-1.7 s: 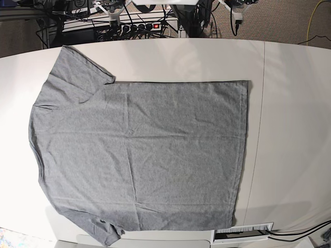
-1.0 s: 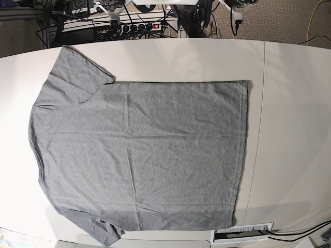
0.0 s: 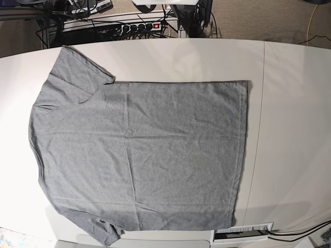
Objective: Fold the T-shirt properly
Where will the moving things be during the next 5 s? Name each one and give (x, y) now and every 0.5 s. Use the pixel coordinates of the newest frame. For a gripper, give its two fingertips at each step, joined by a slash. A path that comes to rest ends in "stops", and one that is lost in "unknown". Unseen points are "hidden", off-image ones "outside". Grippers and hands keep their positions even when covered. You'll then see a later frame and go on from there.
robot's left gripper: outside outside (251, 24)/(251, 23) (242, 55)/(242, 55) (241, 79)/(238, 73) (228, 86)/(225, 78) (239, 95)/(237, 90) (243, 91)/(243, 90) (252, 90)/(250, 78) (247, 89)/(246, 78) (247, 103)/(244, 92)
robot's right gripper: outside (65, 7)/(65, 7) (61, 30)/(60, 31) (52, 40)/(52, 41) (60, 42)/(53, 50) (60, 43)/(53, 51) (60, 43)/(53, 51) (58, 46)/(51, 54) stops

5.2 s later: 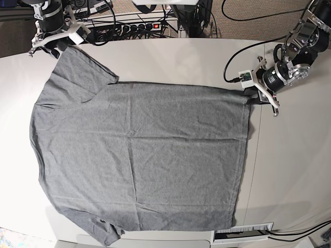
grey T-shirt: (137, 150) (139, 149) (152, 140) stops
robot's left gripper: (246, 102)/(245, 93) (248, 93)/(247, 91) (266, 79)/(265, 78) (264, 78)/(264, 77) (261, 78)/(260, 77) (261, 78)/(260, 77) (260, 78)/(260, 77) (260, 78)/(259, 77) (260, 76)/(260, 75) stops
robot's right gripper: (55, 47)/(49, 55) (54, 51)/(47, 59) (70, 38)/(61, 51) (85, 27)/(77, 41) (78, 33)/(70, 46) (76, 37)/(67, 50) (73, 41)/(64, 52) (70, 42)/(69, 42) (76, 46)/(76, 47) (86, 26)/(77, 39) (86, 38)/(79, 51)

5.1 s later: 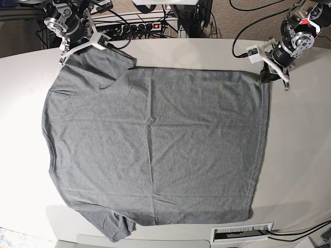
grey T-shirt: (154, 139) (153, 134) (161, 125) (174, 117) (174, 124) (172, 137) (172, 144) stops
robot's left gripper: (259, 74)/(258, 73) (260, 74)/(259, 73) (278, 59)/(278, 58) (289, 45)/(289, 44) (286, 84)/(286, 83) (286, 131)/(286, 130) (286, 136)/(285, 135) (287, 146)/(286, 145) (282, 139)/(279, 136) (273, 129)/(268, 122) (271, 124)/(271, 124)
robot's right gripper: (83, 40)/(79, 48) (84, 28)/(84, 29) (73, 32)/(72, 33) (72, 40)/(72, 41) (68, 75)/(67, 76) (63, 110)/(62, 111) (70, 135)/(69, 135) (72, 143)/(71, 144) (63, 143)/(53, 148) (83, 130)/(75, 134) (94, 121)/(94, 121)

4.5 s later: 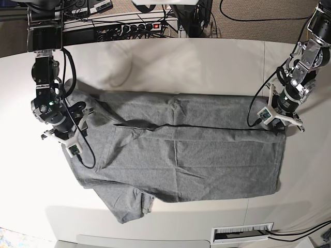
grey T-shirt: (173, 146) (172, 145) (172, 143) (172, 134) (172, 120) (173, 110) (173, 102) (173, 98) stops
robot's left gripper: (273, 129)/(268, 122) (271, 124)/(271, 124) (270, 115)/(270, 115) (276, 92)/(276, 92) (278, 70)/(278, 70) (281, 63)/(281, 63) (276, 64)/(275, 60) (285, 136)/(281, 132) (300, 150)/(291, 147) (289, 141)/(281, 139) (276, 140)/(276, 140)
robot's right gripper: (83, 130)/(75, 134) (94, 121)/(94, 121) (89, 106)/(89, 106) (82, 92)/(82, 92) (83, 75)/(83, 76) (83, 63)/(83, 63) (74, 77)/(74, 77) (73, 96)/(72, 97) (74, 105)/(67, 109) (74, 105)/(67, 109) (73, 122)/(66, 127)

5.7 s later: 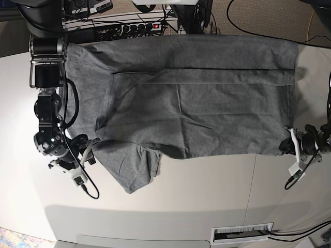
grey T-shirt: (174, 99) (174, 99) (173, 100) (174, 108) (172, 98) (167, 87) (166, 82) (165, 79) stops
robot's left gripper: (281, 151)/(280, 150) (282, 151)/(281, 150) (283, 153)/(282, 152) (285, 160)/(284, 160) (292, 143)/(292, 142) (289, 103)/(288, 102) (285, 87)/(284, 87) (289, 88)/(284, 79) (305, 116)/(298, 107) (261, 97)/(258, 93) (248, 77)/(247, 76)
robot's right gripper: (91, 156)/(81, 161) (91, 143)/(82, 148) (84, 151)/(83, 152) (81, 166)/(80, 166) (73, 133)/(72, 133) (68, 109)/(68, 110) (68, 90)/(67, 90) (65, 90)/(64, 90) (56, 101)/(52, 104) (69, 130)/(61, 133) (89, 125)/(80, 129)

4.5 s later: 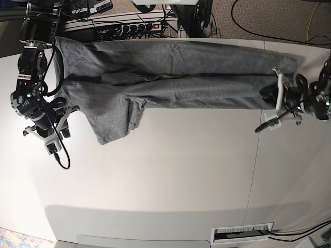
robot's left gripper: (263, 100)/(260, 95) (248, 77)/(247, 76) (248, 77)/(247, 76) (248, 77)/(248, 76) (249, 78)/(249, 77) (241, 78)/(240, 78) (236, 76)/(235, 76) stops
robot's right gripper: (67, 130)/(61, 133) (87, 126)/(78, 130) (92, 123)/(91, 124) (98, 128)/(97, 128) (104, 81)/(104, 81) (86, 113)/(78, 117) (91, 131)/(79, 136) (92, 128)/(79, 132) (108, 129)/(97, 134) (101, 122)/(101, 122) (105, 114)/(104, 115)

